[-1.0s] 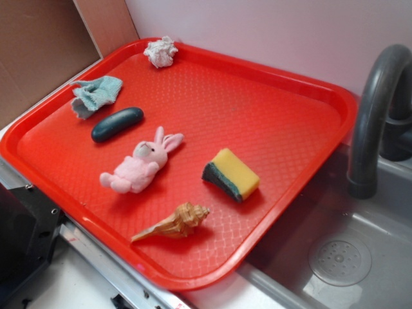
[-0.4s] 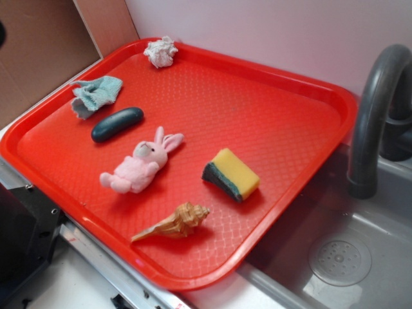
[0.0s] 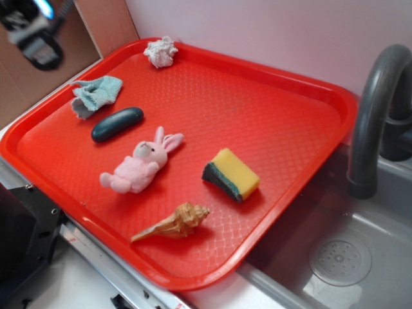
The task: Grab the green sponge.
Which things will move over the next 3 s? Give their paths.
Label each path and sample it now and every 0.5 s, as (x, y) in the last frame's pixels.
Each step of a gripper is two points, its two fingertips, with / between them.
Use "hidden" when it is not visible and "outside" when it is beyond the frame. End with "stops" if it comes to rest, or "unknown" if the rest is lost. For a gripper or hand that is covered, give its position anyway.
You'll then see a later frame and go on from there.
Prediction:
yellow and green sponge: (230, 175) (230, 175) (230, 175) (231, 175) (231, 175) (238, 176) (223, 129)
black robot gripper: (0, 97)/(50, 66) (76, 127)/(122, 89) (151, 157)/(193, 112) (188, 175)/(227, 131) (198, 185)/(234, 147) (211, 188)/(238, 158) (196, 145)/(216, 118)

